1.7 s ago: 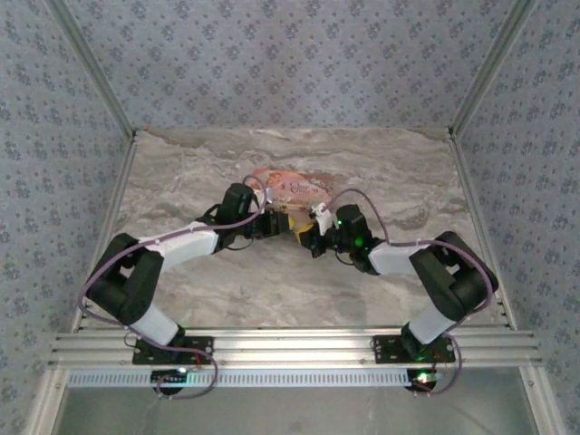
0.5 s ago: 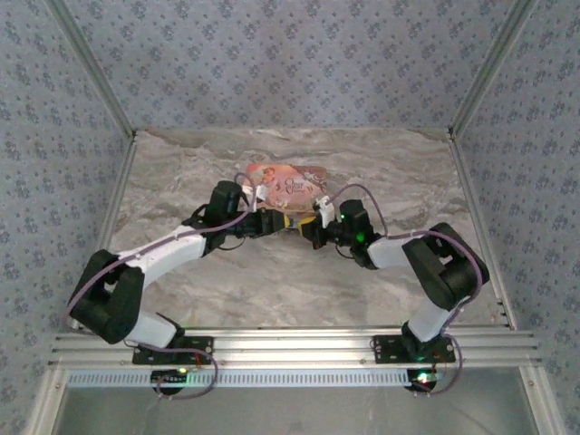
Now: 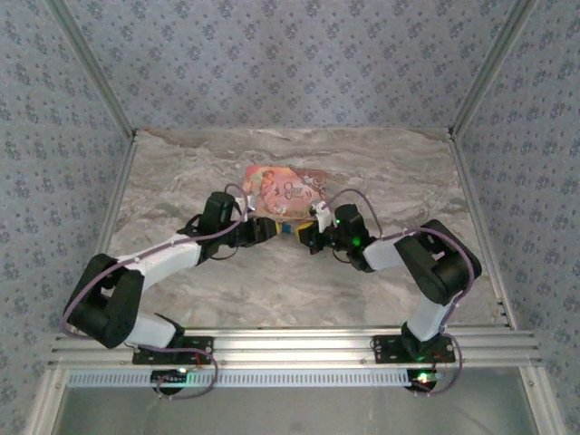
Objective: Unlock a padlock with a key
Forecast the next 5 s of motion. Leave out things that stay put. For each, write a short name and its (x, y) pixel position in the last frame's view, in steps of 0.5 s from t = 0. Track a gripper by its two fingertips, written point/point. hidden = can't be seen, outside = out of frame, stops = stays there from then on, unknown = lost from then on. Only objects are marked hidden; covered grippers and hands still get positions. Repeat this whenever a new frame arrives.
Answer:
pink illustrated box: (285, 195) (285, 195) (285, 195) (283, 194) (280, 193) (278, 193) (279, 193) (279, 193) (278, 190) (275, 191) (272, 191)
small blue padlock with key: (286, 228) (286, 228) (285, 228) (282, 228) (279, 227) (277, 227) (277, 226) (277, 226) (276, 223) (273, 224) (268, 225)
robot's left gripper: (271, 231)/(279, 227) (257, 202)/(267, 198) (264, 197)/(274, 194) (270, 199)/(279, 197) (273, 200)/(282, 199) (275, 202)/(285, 202) (276, 204)/(288, 205) (278, 203)/(290, 205) (278, 201)/(290, 203) (275, 199)/(290, 201) (245, 208)/(262, 203)
robot's right gripper: (295, 227)/(296, 227) (294, 228)/(295, 228) (294, 229)/(294, 229) (292, 228)/(293, 228) (286, 226)/(287, 226) (286, 226)/(286, 226) (285, 227)/(286, 226) (285, 226)/(285, 225) (282, 224)/(282, 223) (280, 223)/(280, 223) (276, 227)/(276, 227)

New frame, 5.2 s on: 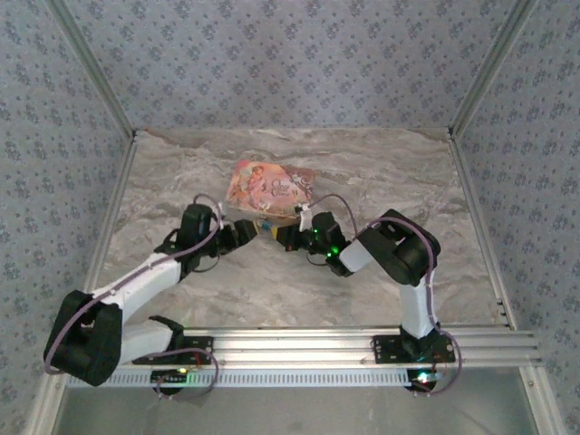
robot's left gripper: (242, 236)/(256, 227) (248, 237)/(255, 224) (254, 234)/(258, 224) (258, 226)/(260, 219) (263, 224)/(264, 221) (264, 225)/(265, 224) stops
robot's right gripper: (273, 228)/(273, 228) (268, 229)/(269, 229) (267, 228)/(267, 228) (267, 228)/(267, 228) (266, 228)/(266, 228) (278, 232)/(287, 232) (278, 246)/(289, 229) (274, 247)/(280, 231) (269, 237)/(272, 228) (268, 232)/(269, 227) (268, 229)/(269, 229)

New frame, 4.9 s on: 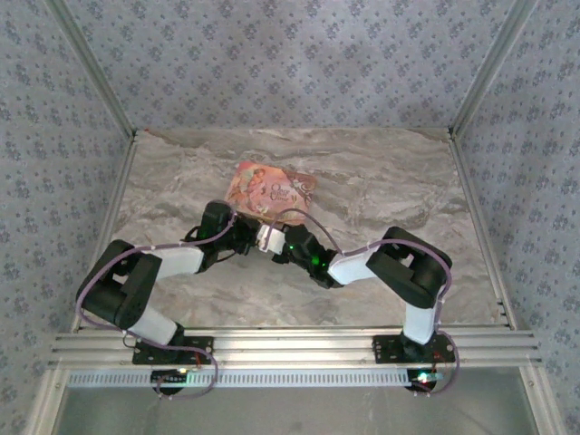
robot's left gripper: (265, 228)/(266, 226) (265, 227)/(266, 226) (261, 230)/(265, 221) (235, 207)/(246, 194) (226, 188)/(240, 177) (246, 179)/(259, 171) (250, 184)/(263, 177) (252, 191)/(265, 184) (254, 196)/(267, 189) stops
robot's right gripper: (268, 229)/(269, 229) (268, 228)/(269, 228) (276, 231)/(276, 230) (279, 233)/(280, 233) (278, 235)/(279, 235) (278, 235)/(279, 235) (285, 238)/(291, 238) (288, 218)/(298, 217) (281, 231)/(294, 226) (273, 226)/(287, 221) (270, 223)/(281, 218)

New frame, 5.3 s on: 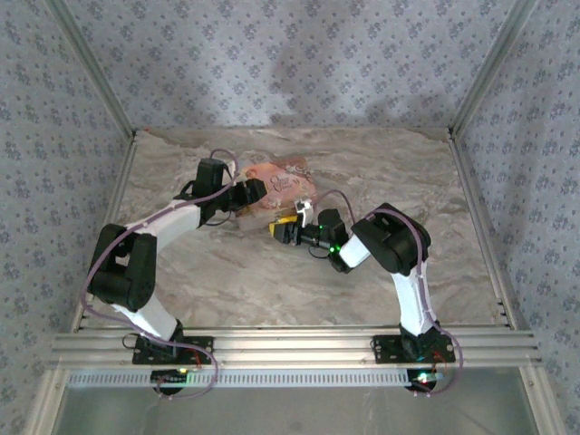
robot's left gripper: (254, 196)/(267, 188) (254, 195)/(267, 188) (253, 195)/(266, 188) (253, 195)/(266, 188) (253, 195)/(266, 188) (253, 195)/(266, 188) (253, 196)/(266, 189) (256, 197)/(270, 190) (261, 202)/(274, 194) (262, 191)/(277, 185) (267, 198)/(282, 192)
robot's right gripper: (270, 222)/(279, 217) (271, 222)/(279, 217) (271, 222)/(278, 218) (272, 221)/(279, 217) (275, 220)/(279, 218) (279, 219)/(279, 219) (278, 219)/(279, 219) (280, 218)/(281, 218) (287, 217)/(287, 217) (293, 214)/(293, 214) (296, 212)/(296, 212)

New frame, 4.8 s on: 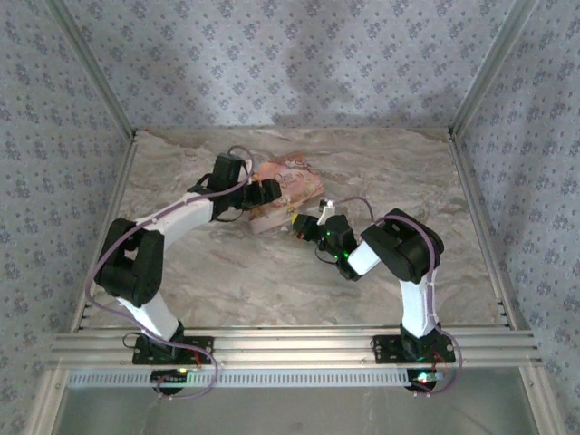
robot's right gripper: (295, 212)/(295, 212) (297, 211)/(298, 211) (297, 210)/(298, 210) (297, 209)/(298, 209) (298, 209)/(298, 209) (298, 207)/(298, 207) (298, 207)/(298, 207) (299, 206)/(300, 206) (303, 203)/(304, 203) (304, 197)/(305, 198) (303, 194)/(304, 194)

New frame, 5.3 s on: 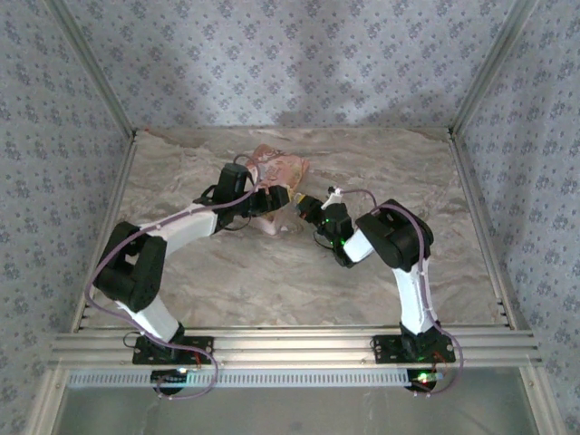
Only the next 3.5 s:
robot's left gripper: (275, 202)/(289, 196) (274, 204)/(289, 197) (271, 205)/(287, 198) (239, 193)/(259, 183) (212, 197)/(233, 183) (167, 206)/(193, 191) (150, 219)/(180, 209) (162, 213)/(192, 208)
robot's right gripper: (303, 193)/(303, 193) (302, 190)/(302, 191) (308, 185)/(308, 185) (324, 192)/(324, 193) (323, 247)/(325, 247) (344, 212)/(372, 212) (387, 215)/(419, 216) (387, 206)/(419, 208)

